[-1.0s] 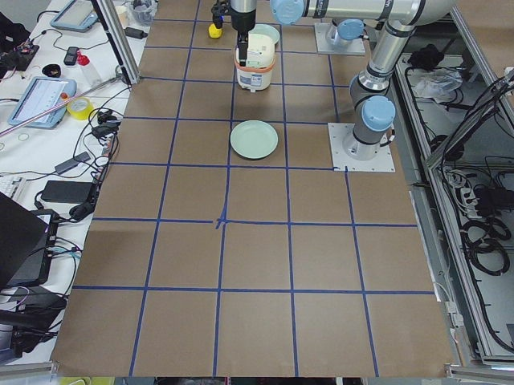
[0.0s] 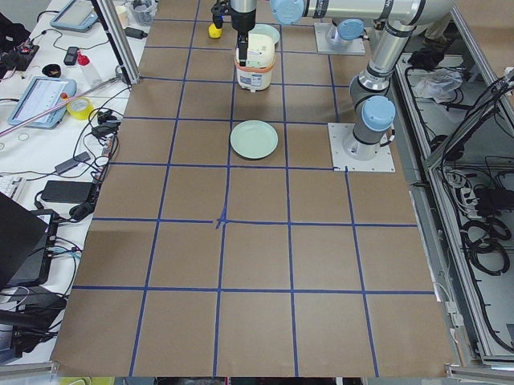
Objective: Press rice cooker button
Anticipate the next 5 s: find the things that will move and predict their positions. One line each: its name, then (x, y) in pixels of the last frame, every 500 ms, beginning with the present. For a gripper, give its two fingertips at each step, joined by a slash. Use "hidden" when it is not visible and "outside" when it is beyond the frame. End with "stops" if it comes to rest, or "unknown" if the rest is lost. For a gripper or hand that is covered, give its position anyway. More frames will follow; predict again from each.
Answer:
right black gripper: (243, 26)/(243, 25) (243, 26)/(243, 25) (244, 27)/(244, 25) (246, 27)/(246, 25) (248, 28)/(248, 26) (250, 30)/(250, 28) (253, 32)/(253, 31) (254, 34)/(254, 33) stops

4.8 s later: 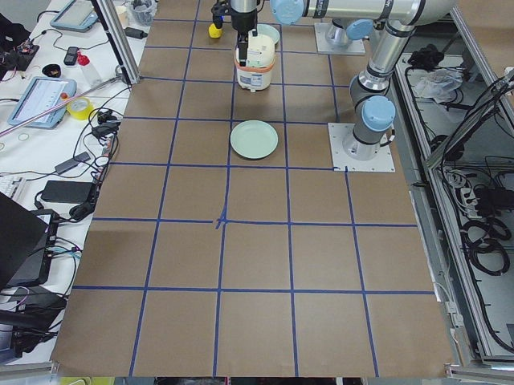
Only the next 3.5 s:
right black gripper: (255, 36)/(255, 34) (255, 36)/(255, 34) (253, 33)/(253, 32) (252, 31)/(252, 29) (249, 28)/(249, 27) stops

